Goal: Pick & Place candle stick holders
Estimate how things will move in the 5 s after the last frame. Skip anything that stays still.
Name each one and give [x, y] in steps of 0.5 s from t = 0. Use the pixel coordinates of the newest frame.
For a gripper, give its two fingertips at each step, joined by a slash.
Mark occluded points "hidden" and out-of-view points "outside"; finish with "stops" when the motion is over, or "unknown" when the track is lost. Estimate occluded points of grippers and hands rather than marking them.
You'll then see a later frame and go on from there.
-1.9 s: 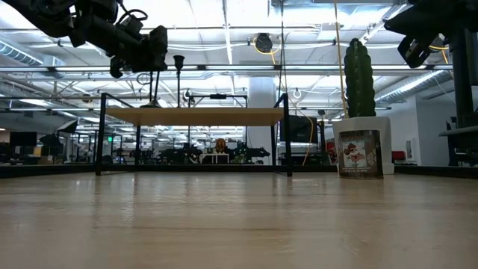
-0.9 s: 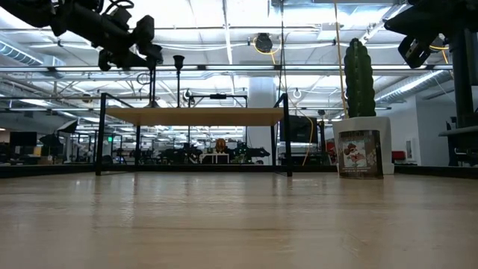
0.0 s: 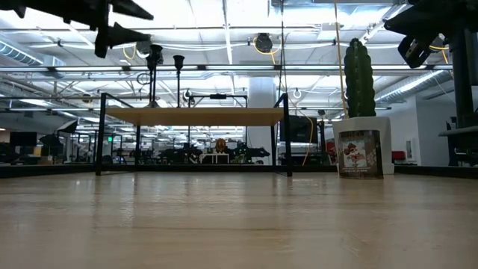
robot's left gripper: [149, 37]/[153, 18] [144, 8]/outside outside outside outside outside outside outside outside outside outside
robot's right gripper: [386, 23]/[386, 23] [386, 23]/[386, 23] [386, 23]/[386, 23] [389, 21]/[389, 21] [390, 19]/[390, 19] [394, 28]/[394, 28] [400, 29]/[400, 29] [388, 61]/[388, 61] stops

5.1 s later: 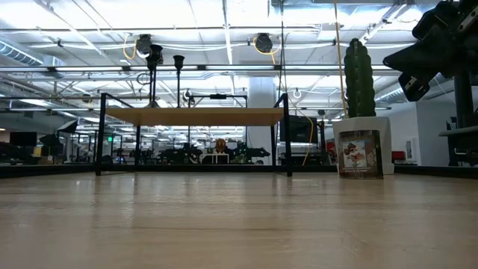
metal can with orange label: hidden hidden hidden hidden hidden hidden hidden [127, 15] [196, 10] [236, 14] [243, 15]
robot's left gripper: outside outside outside outside outside outside [36, 26]/[36, 26] [126, 10]/[126, 10] [177, 9]/[177, 9] [217, 14]/[217, 14] [222, 16]/[222, 16]
robot's right gripper: [386, 58]/[386, 58] [386, 58]/[386, 58] [385, 53]/[385, 53] [385, 52]/[385, 52] [385, 52]/[385, 52] [385, 52]/[385, 52] [385, 51]/[385, 51] [383, 14]/[383, 14] [366, 4]/[365, 5] outside outside

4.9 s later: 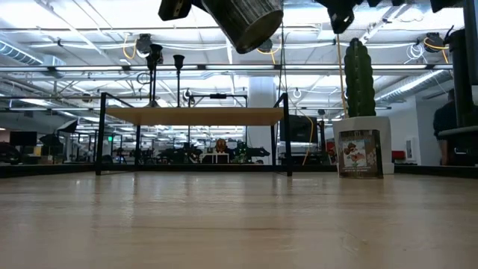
metal can with orange label: [243, 15] [242, 15] [242, 16] [242, 15] [243, 15] [249, 12] [253, 10] [252, 9] [254, 11] [252, 10] [249, 14]
robot's left gripper: [222, 16]/[222, 16] [223, 17]/[223, 17] [223, 17]/[223, 17] [222, 18]/[222, 18] [226, 15]/[226, 15] [239, 3]/[239, 3] [231, 10]/[231, 10] [232, 8]/[232, 8] [237, 7]/outside outside outside
robot's right gripper: outside outside outside/[256, 10] outside/[248, 17] outside/[244, 13] outside/[236, 25] outside/[232, 21] outside/[231, 16] outside/[231, 15] outside/[232, 22] outside/[235, 19]

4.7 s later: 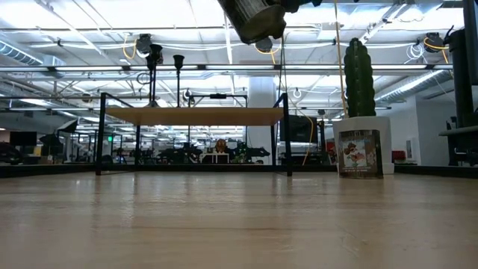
metal can with orange label: [251, 10] [248, 18] [245, 25] [243, 40] [243, 58] [242, 77] [243, 85] [246, 91] [248, 94] stops
robot's right gripper: outside/[233, 18] outside/[238, 19] [226, 8]/[240, 28] [224, 22]/[239, 39] [221, 55]/[240, 67] [224, 68]/[246, 75] [224, 82]/[245, 88] [228, 87]/[249, 90] [230, 91]/[251, 94] stops

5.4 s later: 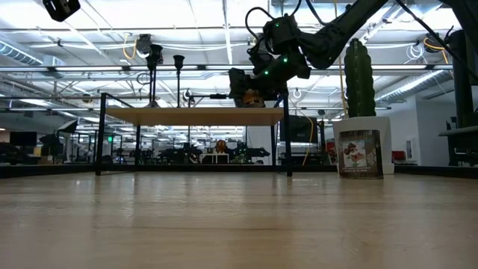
robot's right gripper: [232, 94]/[251, 97] [231, 94]/[251, 97] [232, 94]/[252, 98] [232, 94]/[252, 98] [232, 95]/[252, 99] [232, 95]/[253, 100] [233, 83]/[255, 88] [240, 53]/[261, 60] [263, 43]/[279, 50] [277, 24]/[290, 37] [300, 51]/[314, 60]

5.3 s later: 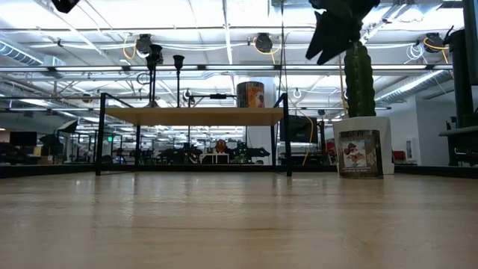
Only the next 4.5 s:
robot's left gripper: outside outside outside [87, 12]/outside [92, 29]/[83, 18] [92, 35]/[83, 24] stops
robot's right gripper: [307, 56]/[318, 63] [320, 66]/[331, 70] [327, 70]/[338, 74] [335, 80]/[345, 82] [338, 84]/[349, 85] [345, 84]/[353, 89] [347, 97]/[355, 97] [352, 109]/[360, 110] [356, 110]/[354, 108] [353, 109]/[352, 108]

